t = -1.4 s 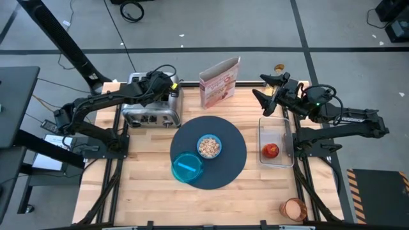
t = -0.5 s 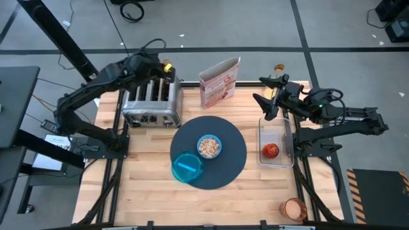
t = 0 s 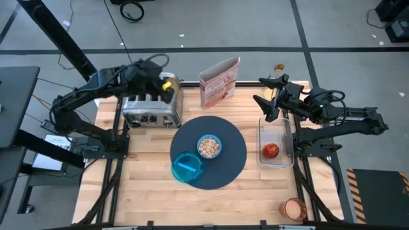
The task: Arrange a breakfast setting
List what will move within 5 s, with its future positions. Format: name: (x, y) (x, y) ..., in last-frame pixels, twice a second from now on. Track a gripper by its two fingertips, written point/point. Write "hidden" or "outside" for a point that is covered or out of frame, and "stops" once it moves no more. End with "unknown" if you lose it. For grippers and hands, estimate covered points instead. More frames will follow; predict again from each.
robot's left gripper: (170, 85)/(171, 85) (177, 121)/(178, 122) (186, 158)/(187, 159) (189, 175)/(190, 176) (191, 173)/(191, 174) (191, 170)/(191, 171) (190, 169)/(190, 170) (191, 171)/(191, 174) (190, 172)/(190, 175) stops
robot's right gripper: (253, 95)/(258, 79) (246, 120)/(247, 102) (251, 136)/(252, 116) (255, 150)/(254, 128) (255, 149)/(255, 128) (255, 150)/(255, 128) (259, 156)/(257, 134) (261, 159)/(258, 138) (262, 162)/(257, 141) (262, 163)/(257, 142) (263, 165)/(257, 145)

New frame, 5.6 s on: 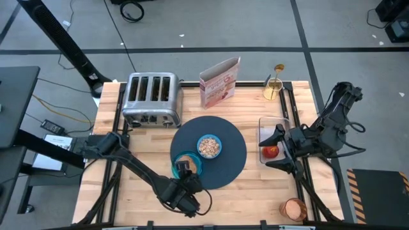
red apple: (270, 151) (270, 151) (270, 151) (270, 151) (270, 151) (270, 151) (271, 151) (271, 150) (263, 148) (255, 146) (247, 144)
robot's left gripper: (194, 173)/(195, 180) (211, 181)/(214, 189) (237, 177)/(240, 185) (240, 163)/(243, 172) (225, 146)/(228, 156) (221, 148)/(224, 157) (221, 148)/(224, 157) (221, 148)/(224, 157) (216, 147)/(219, 156) (212, 155)/(214, 164) (188, 172)/(190, 181)
robot's right gripper: (266, 164)/(259, 146) (269, 167)/(265, 151) (280, 160)/(285, 148) (276, 153)/(287, 144) (268, 152)/(281, 143) (265, 154)/(279, 147) (263, 155)/(275, 149) (265, 155)/(276, 148) (268, 149)/(280, 142) (264, 149)/(274, 140) (246, 150)/(253, 140)

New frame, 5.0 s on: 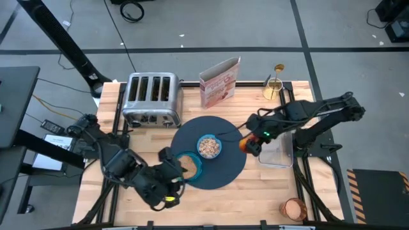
red apple: (247, 144) (218, 133) (202, 127) (197, 124) (195, 119) (197, 122) (197, 125) stops
robot's left gripper: (188, 172)/(190, 181) (162, 153)/(164, 162) (148, 139)/(148, 148) (148, 128)/(149, 137) (149, 118)/(151, 127) stops
robot's right gripper: (246, 150)/(253, 140) (213, 141)/(223, 131) (193, 133)/(204, 125) (190, 128)/(201, 121) (189, 123)/(199, 116) (193, 127)/(203, 119) (192, 130)/(200, 121) (191, 132)/(199, 123) (194, 134)/(198, 123) (197, 135)/(195, 122) (197, 133)/(196, 120)

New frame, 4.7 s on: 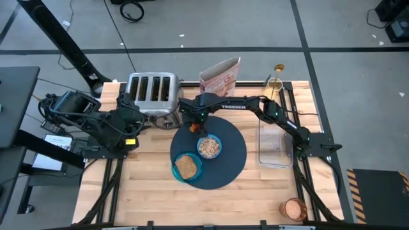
robot's left gripper: (149, 118)/(151, 127) (150, 118)/(152, 127) (150, 118)/(152, 127) (150, 118)/(152, 127) (150, 118)/(152, 127) (150, 118)/(152, 127) (150, 118)/(152, 127) (150, 118)/(152, 127) (161, 130)/(162, 140) (185, 164)/(183, 175) (190, 172)/(188, 183)
robot's right gripper: (197, 133)/(195, 121) (197, 133)/(195, 120) (196, 134)/(195, 120) (197, 134)/(195, 120) (194, 131)/(192, 117) (192, 127)/(192, 112) (203, 135)/(203, 119) (219, 172)/(222, 154) (239, 208)/(245, 188) outside/(284, 213) (289, 228)/(296, 212)

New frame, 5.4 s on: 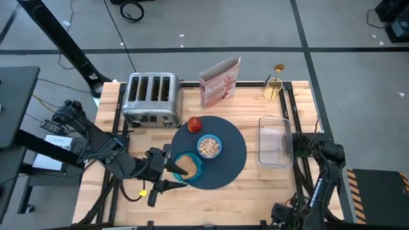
copper cup: hidden hidden hidden (293, 210) (293, 210) (293, 209) (291, 206) (283, 201) (258, 189) (251, 185) (251, 184)
robot's right gripper: (289, 224)/(295, 207) (288, 225)/(294, 209) (288, 221)/(292, 212) (290, 223)/(293, 217) (292, 223)/(294, 219) (290, 221)/(292, 218) (291, 219)/(292, 219) (283, 213)/(283, 213) (264, 200)/(263, 200) (259, 192)/(258, 191) (260, 190)/(260, 189)

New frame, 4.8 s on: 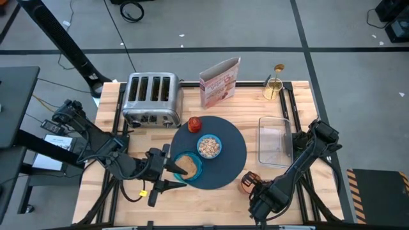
robot's left gripper: (189, 175)/(187, 185) (189, 175)/(187, 185) (189, 175)/(187, 185) (189, 175)/(187, 185) (189, 172)/(187, 183) (189, 171)/(188, 182) (194, 174)/(193, 184) (203, 183)/(203, 192) stops
robot's right gripper: (260, 190)/(259, 189) (261, 190)/(259, 190) (260, 192)/(258, 190) (262, 196)/(256, 192) (268, 199)/(258, 185) (271, 198)/(265, 176) (270, 207)/(267, 186) (260, 201)/(261, 183) (252, 199)/(253, 181) (245, 199)/(248, 182) (238, 196)/(242, 179)

